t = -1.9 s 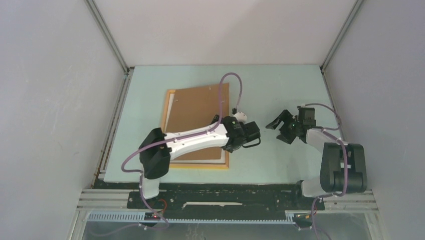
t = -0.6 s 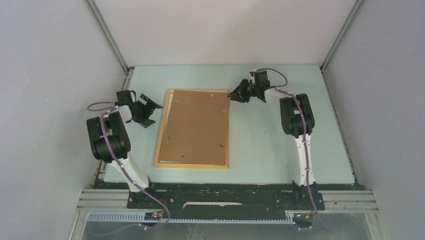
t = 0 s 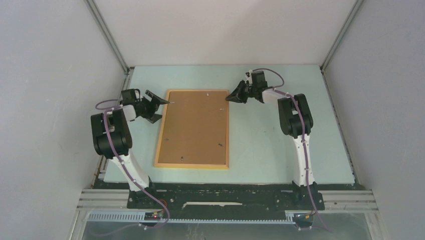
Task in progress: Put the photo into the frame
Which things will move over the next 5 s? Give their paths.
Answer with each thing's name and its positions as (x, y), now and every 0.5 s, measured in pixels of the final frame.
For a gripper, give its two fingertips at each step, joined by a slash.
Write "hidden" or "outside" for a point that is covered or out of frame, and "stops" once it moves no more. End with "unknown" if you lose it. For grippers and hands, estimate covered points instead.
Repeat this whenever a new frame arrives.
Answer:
wooden picture frame: (195, 128) (195, 129) (199, 129) (207, 131) (207, 131) (207, 131) (207, 131) (211, 129) stops
brown backing board: (195, 127) (195, 128) (199, 129) (207, 131) (207, 131) (207, 131) (207, 130) (211, 129) stops
robot's left gripper: (163, 116)/(168, 103) (164, 114)/(169, 101) (168, 116)/(174, 103) (175, 118)/(179, 104) stops
robot's right gripper: (226, 99)/(226, 99) (223, 98)/(227, 101) (230, 110)/(243, 113) (228, 112)/(242, 117) (234, 113)/(243, 117) (236, 115)/(242, 116) (240, 116)/(244, 115) (236, 110)/(252, 109) (241, 126)/(256, 126) (239, 111)/(250, 112) (242, 111)/(244, 111)

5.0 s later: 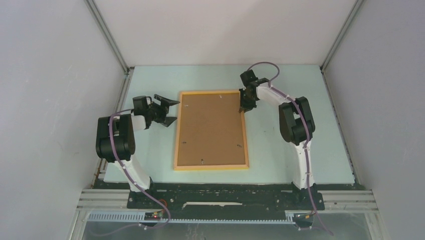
wooden picture frame: (211, 129) (211, 129) (211, 129) (211, 129) (211, 128) (211, 128) (219, 126) (226, 124) stops
brown backing board: (211, 129) (211, 128) (211, 128) (211, 128) (211, 127) (211, 127) (219, 125) (226, 124) stops
robot's left gripper: (177, 117)/(179, 102) (177, 117)/(179, 102) (177, 116)/(179, 102) (177, 117)/(179, 103) (176, 117)/(178, 102) (175, 117)/(178, 102) (189, 116)/(197, 105) (184, 126)/(200, 125) (184, 136)/(197, 138) (190, 137)/(200, 139) (192, 134)/(195, 134)
robot's right gripper: (243, 111)/(243, 111) (237, 113)/(250, 113) (240, 146)/(254, 143) (238, 145)/(250, 143) (245, 142)/(245, 142) (236, 136)/(249, 137) (243, 130)/(256, 131) (253, 126)/(264, 129) (251, 125)/(263, 128) stops

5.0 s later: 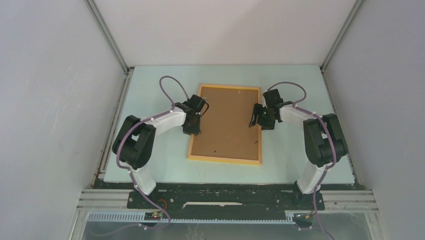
robot's left gripper: (192, 134)/(195, 134) (190, 135)/(202, 134) (190, 138)/(203, 134) (189, 137)/(200, 135) (191, 134)/(199, 132) (191, 131)/(196, 128) (191, 130)/(195, 126) (178, 139)/(194, 132) (187, 104)/(204, 103) (192, 101)/(204, 101) (195, 99)/(205, 97)

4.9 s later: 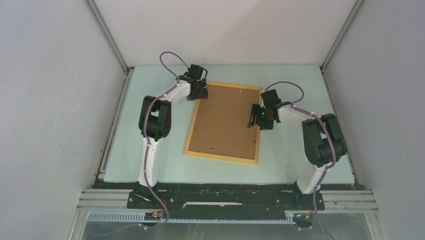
wooden picture frame: (226, 122) (225, 121) (225, 120) (223, 119) (223, 120) (227, 122) (230, 123) (230, 123) (233, 124) stops
brown backing board: (226, 121) (225, 120) (225, 119) (223, 119) (223, 120) (227, 122) (230, 123) (230, 123) (233, 124) stops
robot's left gripper: (194, 100)/(205, 98) (198, 98)/(203, 96) (199, 97)/(206, 92) (177, 115)/(193, 107) (185, 161)/(193, 145) (187, 139)/(197, 129) (178, 125)/(193, 118) (181, 127)/(196, 119) (187, 116)/(202, 111) (185, 123)/(198, 121) (186, 125)/(195, 124)
robot's right gripper: (248, 126)/(259, 129) (248, 126)/(259, 128) (247, 126)/(258, 128) (250, 126)/(255, 128) (251, 129)/(253, 130) (248, 146)/(250, 146) (233, 144)/(248, 144) (268, 100)/(281, 107) (273, 120)/(281, 127) stops

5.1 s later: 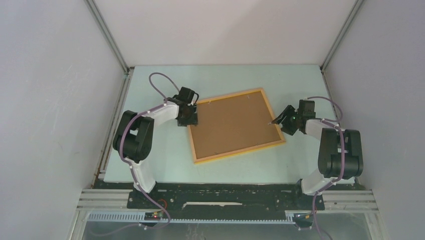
robot's left gripper: (187, 126)/(196, 125) (188, 122)/(193, 121) (188, 120)/(197, 117) (188, 119)/(195, 116) (187, 119)/(193, 116) (187, 120)/(190, 117) (179, 129)/(191, 118) (181, 154)/(196, 145) (187, 144)/(200, 138) (180, 144)/(197, 140) (175, 134)/(193, 132)
robot's right gripper: (272, 122)/(280, 128) (272, 122)/(279, 128) (272, 122)/(279, 128) (272, 122)/(279, 128) (272, 122)/(279, 128) (271, 122)/(279, 128) (271, 121)/(278, 127) (270, 121)/(278, 128) (268, 124)/(276, 130) (261, 132)/(273, 138) (263, 133)/(274, 137)

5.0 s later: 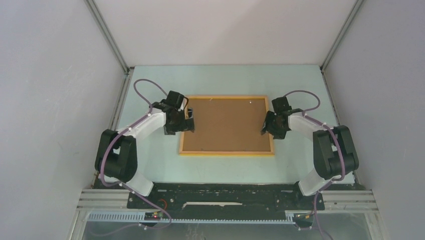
robot's left gripper: (175, 134)/(192, 131) (179, 139)/(196, 136) (180, 139)/(197, 135) (180, 139)/(197, 135) (179, 136)/(196, 133) (178, 137)/(193, 130) (178, 124)/(192, 117) (179, 123)/(193, 115) stops
robot's right gripper: (263, 133)/(274, 137) (263, 133)/(275, 137) (262, 132)/(273, 136) (270, 133)/(271, 134) (264, 125)/(278, 129) (265, 126)/(270, 128) (254, 138)/(269, 143) (259, 117)/(273, 123) stops

